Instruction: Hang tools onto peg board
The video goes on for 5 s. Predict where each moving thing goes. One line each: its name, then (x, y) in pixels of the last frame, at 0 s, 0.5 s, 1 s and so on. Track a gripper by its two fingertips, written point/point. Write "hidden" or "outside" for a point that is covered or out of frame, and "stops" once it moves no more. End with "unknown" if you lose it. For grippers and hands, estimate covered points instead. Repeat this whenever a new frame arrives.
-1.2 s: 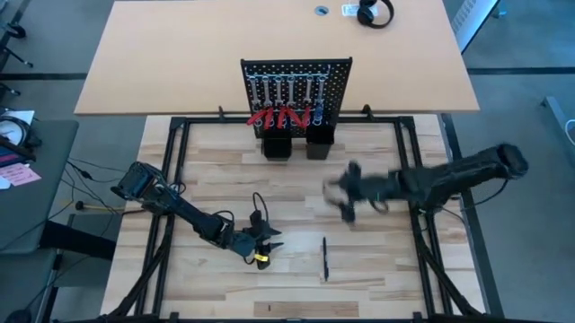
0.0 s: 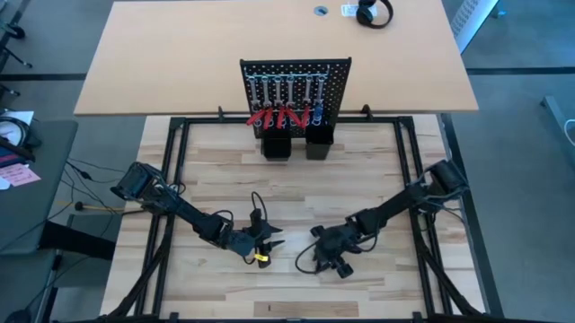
black pen: (323, 257) (303, 245) (301, 231) (297, 236) (298, 237) (297, 237) (304, 222) (318, 179) (321, 131) hidden hidden
left gripper: (285, 240)/(283, 230) (286, 240)/(283, 230) (292, 243)/(291, 231) (302, 240)/(306, 224) (303, 239)/(305, 231) (302, 238)/(301, 235) (291, 235)/(289, 230) (280, 230)/(276, 221) (278, 228)/(273, 216) (261, 213)/(256, 203) (248, 187)/(245, 179)
right gripper: (320, 265)/(314, 258) (297, 245)/(296, 242) (295, 232)/(295, 230) (293, 238)/(292, 236) (293, 242)/(295, 234) (293, 245)/(296, 233) (300, 224)/(301, 216) (314, 176)/(314, 173) (321, 130)/(321, 127) (341, 147)/(343, 137) (358, 174)/(360, 167)

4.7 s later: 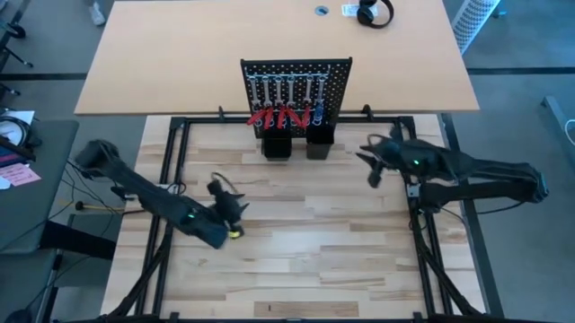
left gripper: (250, 203)/(245, 194) (246, 177)/(245, 169) (220, 168)/(220, 164) (223, 173)/(222, 171) (226, 182)/(226, 180) (226, 179)/(226, 177) (227, 179)/(227, 177) (226, 179)/(226, 177) (226, 179)/(226, 177) (226, 186)/(226, 184) (227, 188)/(227, 186)
right gripper: (355, 153)/(359, 147) (361, 188)/(361, 181) (371, 188)/(371, 185) (367, 192)/(367, 191) (363, 202)/(363, 200) (359, 186)/(359, 184) (358, 186)/(358, 185) (361, 187)/(361, 186) (361, 187)/(361, 185) (361, 191)/(361, 189) (361, 192)/(361, 190)

